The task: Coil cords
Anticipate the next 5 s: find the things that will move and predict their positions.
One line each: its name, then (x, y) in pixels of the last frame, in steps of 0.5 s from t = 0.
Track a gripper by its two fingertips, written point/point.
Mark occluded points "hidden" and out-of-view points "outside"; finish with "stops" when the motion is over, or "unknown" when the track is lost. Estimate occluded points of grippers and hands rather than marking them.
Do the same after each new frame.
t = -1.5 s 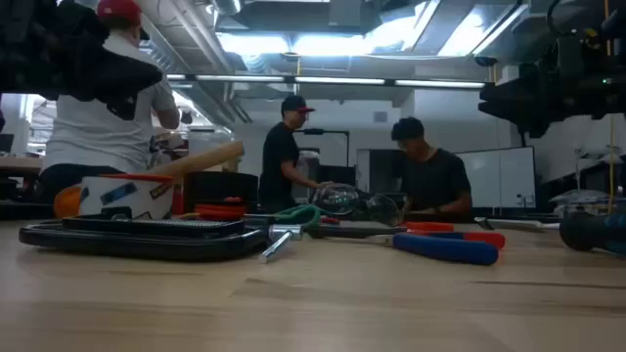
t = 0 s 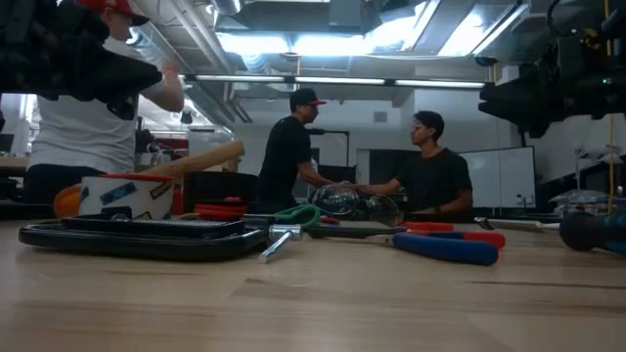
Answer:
robot's left gripper: (159, 81)/(156, 77) (159, 81)/(156, 77) (160, 82)/(157, 79) (163, 85)/(161, 80) (174, 90)/(174, 83) (198, 62)/(197, 55) (246, 74)/(246, 69) (269, 92)/(274, 72) (247, 109)/(254, 93) (199, 163)/(209, 149) (204, 193)/(216, 182)
robot's right gripper: (480, 101)/(479, 111) (479, 102)/(479, 110) (480, 99)/(479, 109) (485, 90)/(480, 105) (480, 104)/(478, 120) (478, 112)/(477, 127) stops

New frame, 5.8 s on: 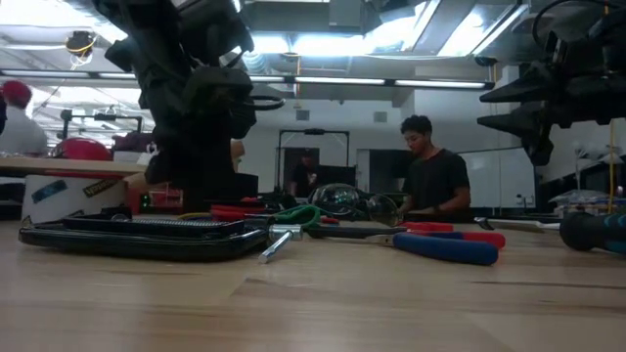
spool of red wire: (237, 212) (229, 211) (224, 211) (249, 207) (275, 202) (319, 177) (360, 100) (389, 34) (368, 82) hidden hidden
robot's left gripper: (213, 215)/(223, 205) (218, 206)/(218, 206) (209, 207)/(213, 201) (206, 205)/(216, 186) (236, 205)/(238, 201) (284, 167)/(284, 167) (343, 93)/(343, 93) (367, 51)/(367, 51) (355, 63)/(355, 63) outside outside
robot's right gripper: (480, 106)/(479, 126) (480, 106)/(479, 126) (480, 106)/(479, 126) (480, 106)/(479, 126) (480, 106)/(479, 126) (482, 104)/(479, 124) (486, 101)/(480, 117) (475, 91)/(469, 105) (461, 96)/(455, 110) (440, 94)/(439, 107) (398, 30)/(397, 44)

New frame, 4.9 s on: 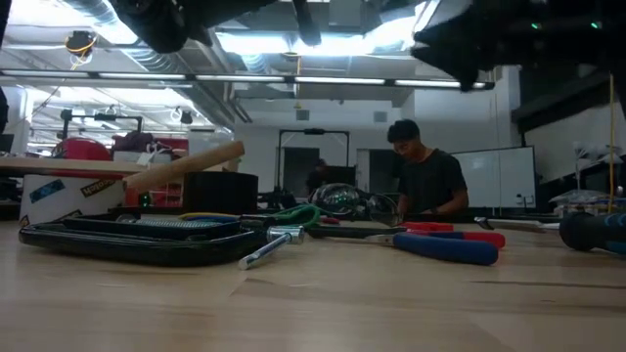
robot's left gripper: outside outside outside outside outside outside outside (369, 2)/(369, 2) (370, 2)/(370, 2) outside outside
robot's right gripper: (410, 37)/(409, 52) (372, 4)/(369, 20) outside/(374, 6) outside/(376, 7) outside/(377, 7) outside/(376, 4) outside/(372, 10) outside/(371, 5) outside outside outside

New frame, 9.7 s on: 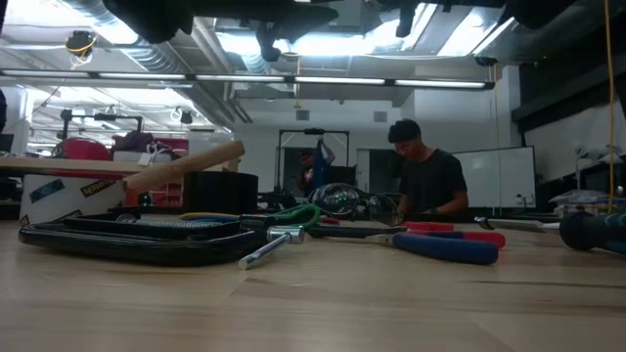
spool of red wire: hidden hidden hidden hidden (327, 2) (328, 18) (340, 39) (358, 47) (366, 55) (370, 59) (344, 61)
robot's left gripper: (340, 12)/outside (341, 11)/outside outside outside outside outside outside (355, 11)/outside (351, 54)/(362, 47) (357, 51)/(358, 51) (335, 52)/(335, 52)
robot's right gripper: outside outside outside outside (349, 3)/(349, 3) (350, 26)/(350, 26) (358, 50)/(358, 50) (386, 56)/(386, 56) (390, 61)/(390, 61) stops

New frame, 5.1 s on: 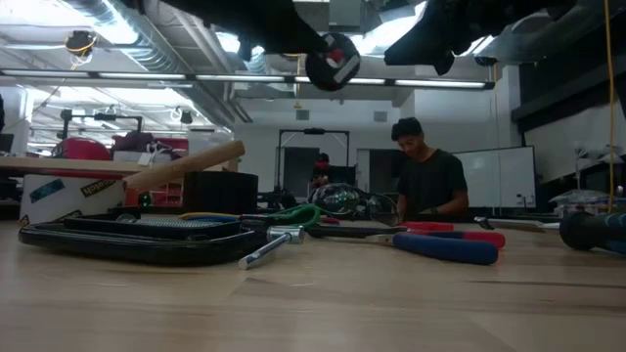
spool of red wire: (333, 62) (334, 50) hidden hidden hidden hidden (344, 17) (348, 11) (347, 4) stops
clear safety glasses: (356, 204) (356, 204) (356, 204) (356, 204) (356, 204) (356, 204) (356, 204) (369, 208) stops
robot's left gripper: (325, 47)/(325, 47) (326, 31)/(326, 31) (298, 38)/(298, 38) outside outside outside (319, 10)/(319, 10) outside outside stops
robot's right gripper: (390, 58)/(389, 63) (389, 55)/(389, 63) (402, 51)/(398, 64) (409, 60)/(404, 72) (408, 59)/(404, 72) (408, 59)/(404, 72) (395, 57)/(394, 68) (389, 26)/(385, 41) (381, 34)/(376, 47) (402, 15)/(391, 34) (392, 15)/(383, 32)

